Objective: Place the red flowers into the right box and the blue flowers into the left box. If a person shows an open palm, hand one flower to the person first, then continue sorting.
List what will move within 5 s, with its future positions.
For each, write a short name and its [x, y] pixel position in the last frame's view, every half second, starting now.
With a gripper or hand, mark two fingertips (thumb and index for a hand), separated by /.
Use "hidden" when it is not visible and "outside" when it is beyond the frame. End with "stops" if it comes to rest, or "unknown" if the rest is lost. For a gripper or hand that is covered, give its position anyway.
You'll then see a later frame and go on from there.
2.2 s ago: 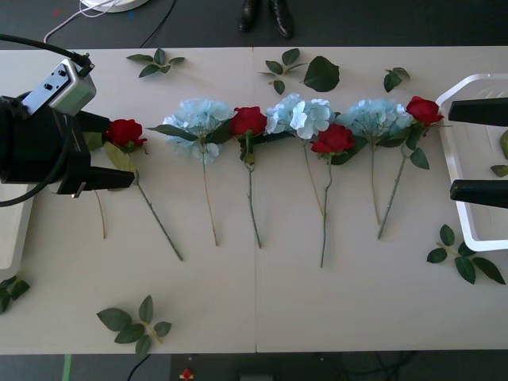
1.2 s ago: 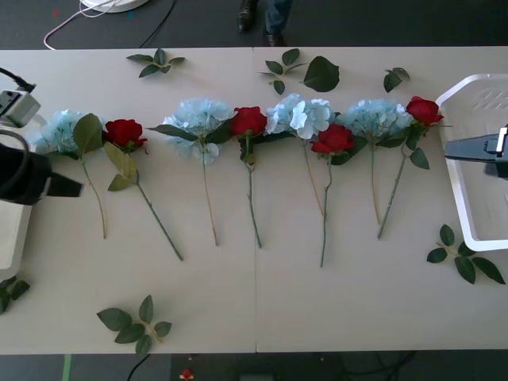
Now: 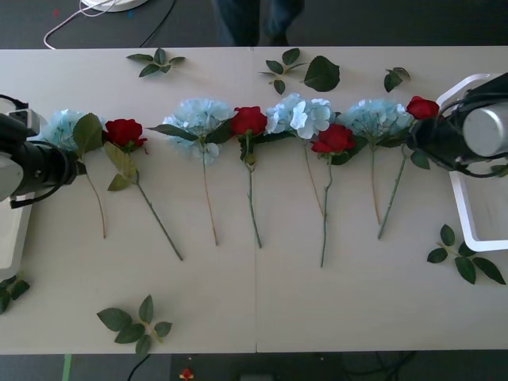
red rose: [412, 148] [412, 148] [412, 148] [409, 148] [408, 129] [448, 110] [449, 75] [410, 54] [372, 51] [335, 49] [322, 45]
blue hydrangea: [75, 148] [75, 148] [75, 148] [75, 147] [79, 143] [80, 129] [80, 121] stops
hand on the left: outside [204, 14]/[200, 24] [236, 37]/[235, 49] [282, 130]/[244, 173] [290, 145]/[245, 198] [290, 143]/[248, 197] [290, 145]/[250, 196] [295, 139]/[266, 183] [305, 130]/[291, 162] [315, 120]/[317, 141] [315, 105]/[322, 126]
robot's left gripper: [82, 170]/[35, 179] [98, 175]/[55, 182] [108, 179]/[67, 185] [94, 180]/[82, 182] [91, 178]/[91, 178] [81, 162]/[81, 162] [83, 156]/[83, 156] stops
robot's right gripper: [401, 140]/[437, 161] [393, 143]/[428, 161] [399, 150]/[412, 156] [405, 151]/[405, 151] [394, 131]/[394, 132] [451, 126]/[451, 126] [449, 87]/[449, 87] [368, 52]/[369, 52] [323, 47]/[323, 47] [309, 48]/[309, 47] [309, 46]/[310, 46]

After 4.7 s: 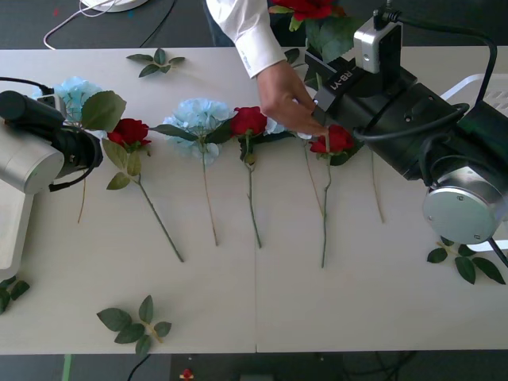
red rose: [320, 48] [323, 43] [319, 38] [289, 29] hidden hidden hidden hidden hidden hidden hidden
blue hydrangea: [80, 121] [80, 121] [80, 121] [80, 121] [57, 102] [19, 76] hidden hidden [2, 175] stops
hand on the left: [319, 116]/[327, 133] [313, 98]/[319, 121] [304, 80]/[309, 109] [286, 65]/[288, 94] outside outside outside outside outside outside outside
robot's left gripper: [83, 157]/[83, 157] [83, 157]/[83, 157] [83, 157]/[83, 157] [83, 157]/[83, 157] [82, 149]/[82, 149] outside outside outside outside outside [14, 117]/outside
robot's right gripper: [309, 47]/[310, 47] [309, 47]/[310, 45] [287, 64]/[332, 27] [286, 66]/[336, 26] [338, 102]/[383, 76] [388, 137]/[427, 145] [381, 144]/[417, 162] [387, 153]/[426, 163] [374, 148]/[412, 156] [354, 149]/[391, 154] [369, 147]/[378, 148]

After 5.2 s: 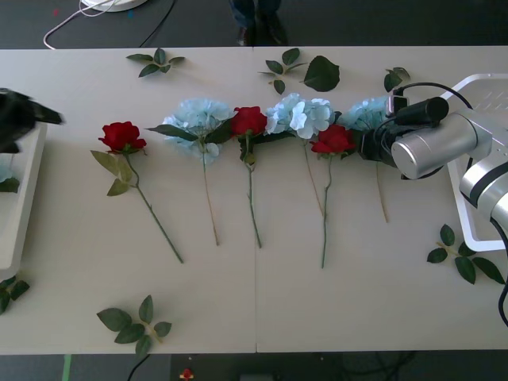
blue hydrangea: [375, 135] [380, 127] [412, 108] [442, 111] [434, 88] [403, 36] [366, 16] [313, 16] [305, 14] [298, 13] [294, 12]
hand on the right: outside outside outside [275, 44]/[295, 71] [229, 43]/[307, 111] [231, 56]/[305, 123] [253, 66]/[310, 119] [308, 68]/[319, 92] [293, 60]/[297, 89] [277, 51]/[274, 86] [268, 46]/[260, 85]
robot's left gripper: [61, 121]/[24, 146] [136, 149]/[101, 174] [159, 174]/[123, 195] [159, 183]/[124, 200] [158, 177]/[123, 193] stops
robot's right gripper: [374, 148]/[374, 148] [369, 141]/[370, 141] [410, 124]/[411, 124] [431, 129]/[432, 129] [418, 106]/[418, 106] [395, 28]/[395, 27] outside outside [295, 2]/[295, 1] [285, 7]/outside [267, 18]/outside

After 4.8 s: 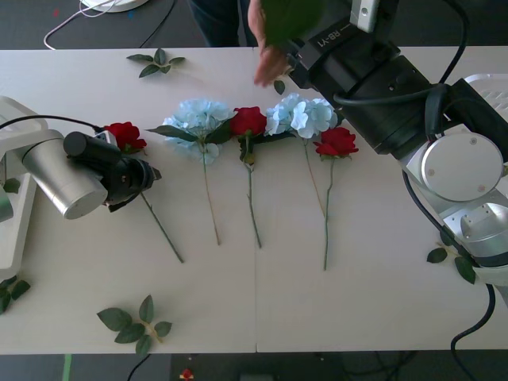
red rose: [130, 171] [130, 171] [130, 171] [133, 173] [134, 170] [143, 141] [164, 76] [220, 44] [256, 43] [273, 50] [276, 52]
robot's left gripper: [158, 176]/[123, 193] [158, 176]/[123, 193] [152, 178]/[125, 190] [139, 185]/[139, 185] [140, 183]/[140, 183] [131, 145]/[131, 145] [149, 77]/[149, 77] [232, 25]/[232, 25] [254, 25]/[254, 25] [279, 42]/[278, 42] [280, 41]/[280, 41]
robot's right gripper: [270, 16]/outside [271, 20]/outside [343, 108]/[378, 89] [376, 150]/[412, 147] [352, 153]/[392, 159] [339, 154]/[378, 165] [333, 160]/[372, 167] [323, 161]/[362, 167] [319, 142]/[353, 157] [362, 151]/[386, 154] [367, 159]/[379, 125]

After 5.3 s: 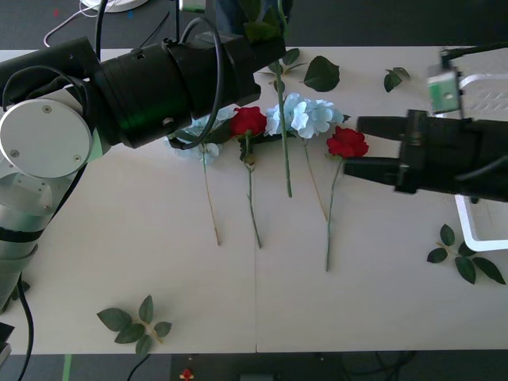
red rose: [276, 52] [276, 52] [276, 52] [276, 52] [276, 52] [277, 52] [282, 48] [379, 28] [363, 20] [346, 11] [329, 6]
hand on the left: outside outside [214, 43]/[203, 55] [214, 42]/[203, 54] [219, 33]/[210, 48] [221, 25]/[217, 41] [228, 11]/[231, 32] [246, 8]/[252, 32] [288, 8]/[288, 24] [329, 8]/[323, 17] outside
robot's left gripper: [280, 41]/[280, 41] [280, 41]/[280, 41] [280, 41]/[280, 41] [280, 41]/[280, 41] [280, 41]/[280, 41] [294, 44]/[267, 38] [301, 45]/[263, 37] stops
robot's right gripper: [340, 160]/[353, 124] [292, 146]/[306, 114] [266, 143]/[283, 112] [253, 138]/[266, 118] [258, 127]/[258, 127] [258, 126]/[258, 126] [262, 115]/[262, 115] [350, 64]/[351, 64] [358, 23]/[359, 23] [333, 8]/[334, 8] [318, 15]/[337, 6]

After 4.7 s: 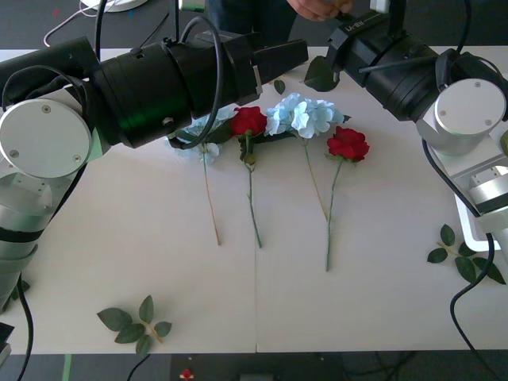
red rose: [339, 8] [321, 5] [307, 2] hidden hidden hidden hidden hidden hidden hidden hidden
robot's left gripper: [301, 45]/[263, 37] [301, 45]/[263, 37] [301, 45]/[263, 37] [300, 48]/[262, 41] [282, 56]/[247, 48] [202, 85]/[167, 94] [201, 125]/[153, 139] [203, 154]/[160, 154] [212, 157]/[173, 154] [223, 169]/[185, 163] [224, 177]/[186, 170]
robot's right gripper: [328, 10]/[329, 9] [306, 21]/[343, 4] [299, 30]/[338, 16] [344, 112]/[371, 95] [361, 144]/[394, 146] [340, 171]/[376, 182] [338, 163]/[375, 172] [326, 167]/[364, 173] [321, 168]/[360, 173] [338, 170]/[347, 171] [343, 168]/[344, 168]

